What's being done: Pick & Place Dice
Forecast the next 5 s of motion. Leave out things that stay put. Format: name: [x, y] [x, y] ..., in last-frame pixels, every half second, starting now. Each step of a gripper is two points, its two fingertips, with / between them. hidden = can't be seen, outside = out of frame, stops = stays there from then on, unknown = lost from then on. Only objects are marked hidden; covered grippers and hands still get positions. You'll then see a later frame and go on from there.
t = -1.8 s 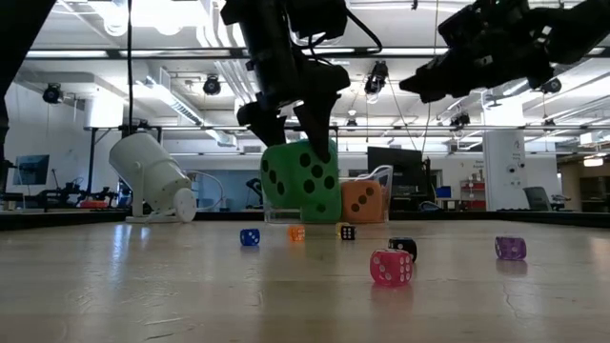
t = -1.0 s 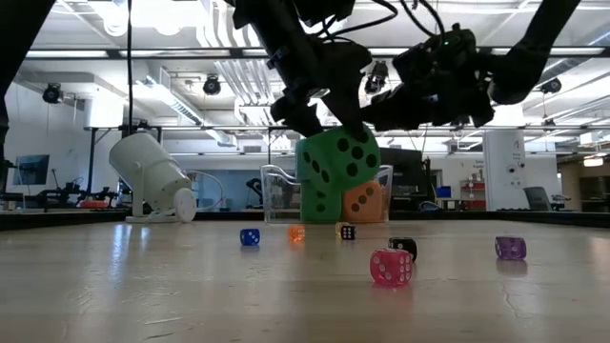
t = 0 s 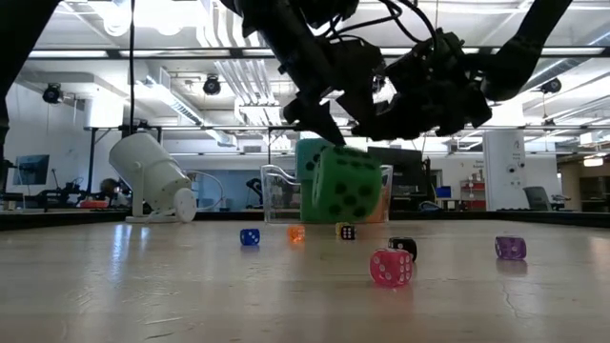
large green foam die: [347, 185] [346, 192] [346, 200] stops
robot's left gripper: [346, 145]/[377, 135] [335, 142]/[362, 135] [300, 130]/[322, 125] [272, 102]/[289, 86] [258, 100]/[272, 85] [256, 104]/[269, 90] [259, 82]/[263, 59] [242, 79]/[238, 58] [242, 78]/[238, 58] [237, 79]/[231, 60] [208, 72]/[192, 48]
robot's right gripper: [352, 132]/[352, 132] [367, 116]/[367, 116] [403, 101]/[403, 101] [401, 96]/[401, 96] [401, 95]/[394, 97] stops

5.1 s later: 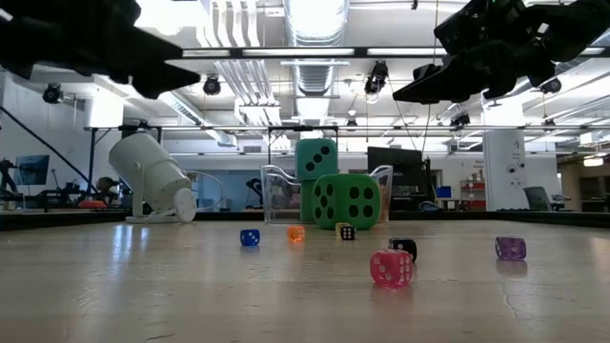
robot's left gripper: [201, 77]/[183, 54] [179, 102]/[161, 86] [168, 97]/[148, 81] [166, 109]/[145, 97] stops
robot's right gripper: [402, 95]/[393, 98] [402, 95]/[393, 98] [402, 95]/[393, 98] [403, 96]/[393, 98] [402, 95]/[393, 98] [398, 94]/[393, 95] [365, 109]/[365, 111] [346, 125]/[348, 129] [320, 114]/[334, 124] [318, 112]/[339, 125] [325, 113]/[344, 130]

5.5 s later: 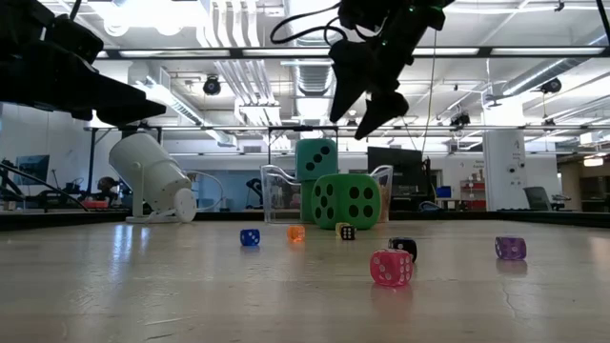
robot's right gripper: [333, 121]/[356, 139] [341, 150]/[368, 163] [331, 157]/[359, 168] [333, 165]/[362, 174] [331, 166]/[359, 176] [330, 165]/[359, 176] [332, 167]/[364, 176] [332, 167]/[364, 177] [331, 167]/[362, 177] [330, 173]/[361, 184] [324, 170]/[356, 182]

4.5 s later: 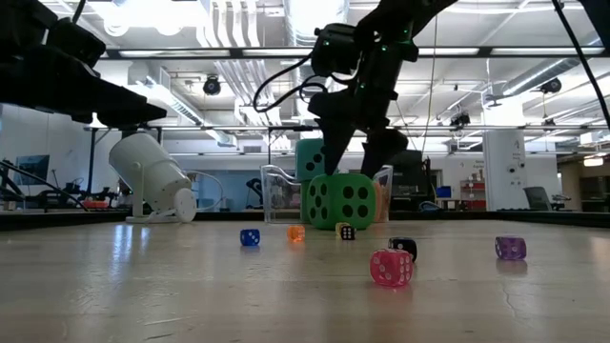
large green foam die: [340, 201] [337, 201] [331, 202] [327, 202] [330, 202] [348, 186] [369, 130] [374, 129] [370, 142] [366, 156] [364, 159]
robot's right gripper: [330, 173]/[361, 184] [324, 170]/[356, 182] [316, 187]/[347, 197] [317, 188]/[341, 195] [319, 190]/[342, 197] [347, 178]/[365, 183] [370, 112]/[381, 121] [380, 119]/[377, 124] [376, 147]/[369, 149] [372, 145]/[361, 145] [370, 150]/[360, 149]

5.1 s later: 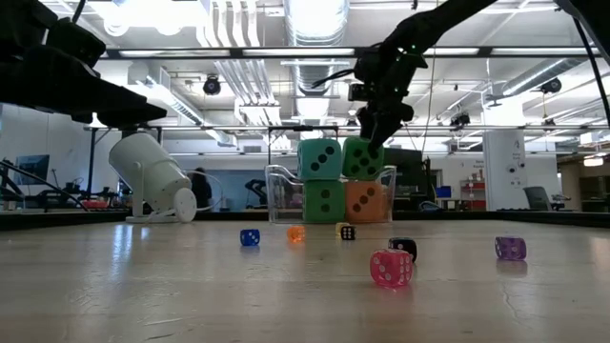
robot's right gripper: [370, 150]/[360, 149] [370, 150]/[359, 149] [366, 140]/[357, 140] [370, 106]/[359, 109] [388, 60]/[367, 66] [406, 57]/[394, 62] [426, 69]/[411, 74] [496, 95]/[471, 105] [503, 141]/[475, 150] [542, 175]/[494, 177] [533, 185]/[481, 182]

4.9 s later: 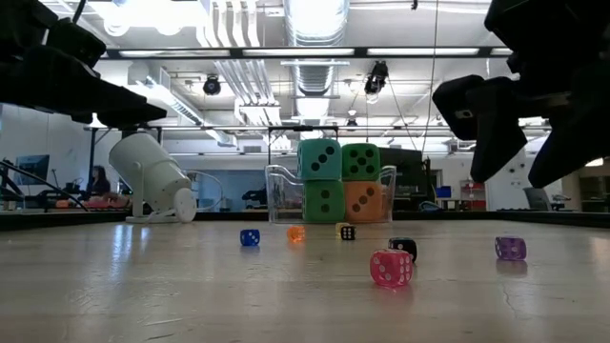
robot's right gripper: [531, 184]/[480, 181] [523, 189]/[482, 192] [512, 211]/[479, 213] [524, 186]/[493, 190] [514, 196]/[488, 196] [510, 188]/[488, 191] [508, 232]/[490, 230] [524, 197]/[500, 201] [513, 220]/[491, 218] [512, 248]/[492, 241] [506, 265]/[495, 259]

